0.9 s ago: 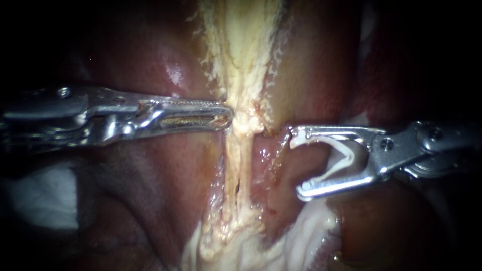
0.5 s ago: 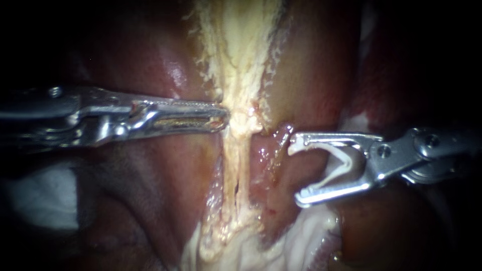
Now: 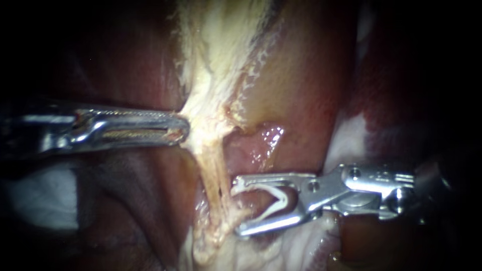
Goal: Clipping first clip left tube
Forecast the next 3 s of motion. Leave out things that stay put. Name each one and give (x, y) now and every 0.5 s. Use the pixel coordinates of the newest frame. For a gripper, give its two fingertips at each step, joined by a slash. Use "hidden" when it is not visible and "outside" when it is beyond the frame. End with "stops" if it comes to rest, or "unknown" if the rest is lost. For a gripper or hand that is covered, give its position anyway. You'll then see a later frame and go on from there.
white surgical clip: (262, 201) (241, 209) (230, 205) (224, 201) (223, 224) (210, 228) (202, 226)
left gripper: (185, 122)/(190, 131) (183, 123)/(187, 133) (185, 128)/(190, 138) (187, 131)/(191, 141) (186, 128)/(190, 138) (188, 126)/(192, 135) (188, 125)/(193, 135)
right gripper: (233, 181)/(237, 232) (214, 190)/(215, 238) (205, 184)/(205, 232) (206, 181)/(199, 228) (197, 203)/(198, 254) (181, 211)/(185, 255) (173, 218)/(177, 245)

